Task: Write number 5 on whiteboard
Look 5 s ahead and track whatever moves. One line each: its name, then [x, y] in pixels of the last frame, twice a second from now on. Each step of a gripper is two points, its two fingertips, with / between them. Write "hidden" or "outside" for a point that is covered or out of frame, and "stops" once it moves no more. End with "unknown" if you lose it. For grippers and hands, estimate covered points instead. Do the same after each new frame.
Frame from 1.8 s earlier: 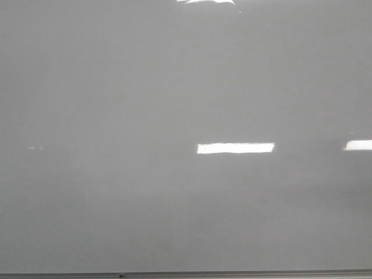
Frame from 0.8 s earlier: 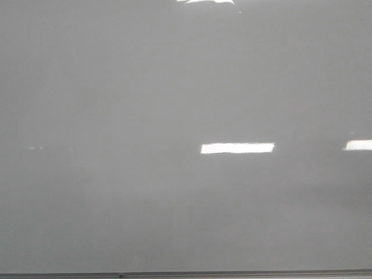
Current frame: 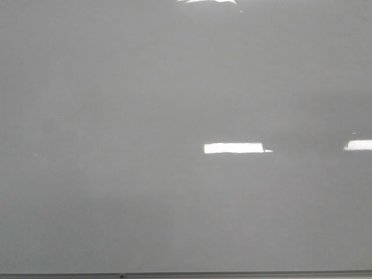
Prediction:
white marker with taped black grip: hidden hidden hidden hidden hidden hidden hidden [115, 114] [128, 122] [142, 131] [144, 133]
left gripper: outside outside outside outside outside outside outside [86, 157]/[98, 143] [94, 166]/[106, 152] [101, 174]/[115, 162] [103, 178]/[116, 156]

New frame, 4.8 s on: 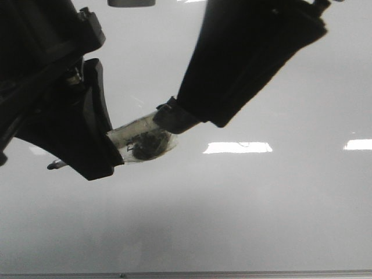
white marker with taped black grip: [142, 131] [147, 138] [152, 144] [184, 141] [289, 87] [315, 46] [314, 44] hidden hidden hidden [273, 45]
left gripper: [101, 174]/[115, 162] [105, 183]/[116, 148] [109, 191]/[118, 134] [112, 197]/[119, 123] [113, 184]/[123, 134] [114, 163]/[127, 150] [115, 159]/[128, 146] stops
right gripper: [205, 117]/[186, 105] [205, 128]/[186, 113] [205, 139]/[186, 122] [234, 140]/[215, 122] [339, 92]/[325, 74] [365, 54]/[357, 35] [364, 52]/[356, 34] outside outside outside [306, 56]/[298, 45]

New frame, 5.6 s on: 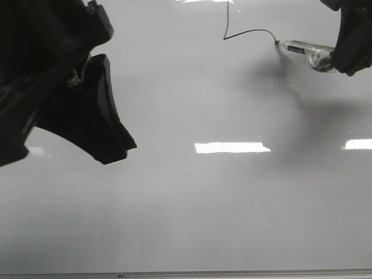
white marker with taped black grip: [312, 52] [269, 105] [257, 35] [273, 6] hidden [284, 27] [246, 26] [211, 19] hidden hidden hidden
left gripper: [115, 159]/[128, 146] [116, 159]/[128, 146] [115, 159]/[128, 146] [115, 159]/[128, 146] [116, 155]/[129, 142] [136, 96]/[150, 81] [164, 47]/[179, 28] [174, 34]/[189, 14] outside outside outside
right gripper: [344, 70]/[335, 57] [303, 124]/[293, 111] [284, 52]/[276, 40] [297, 24]/[289, 13] outside [337, 51]/[323, 31] [304, 56]/[287, 33] [270, 57]/[250, 29] outside outside outside

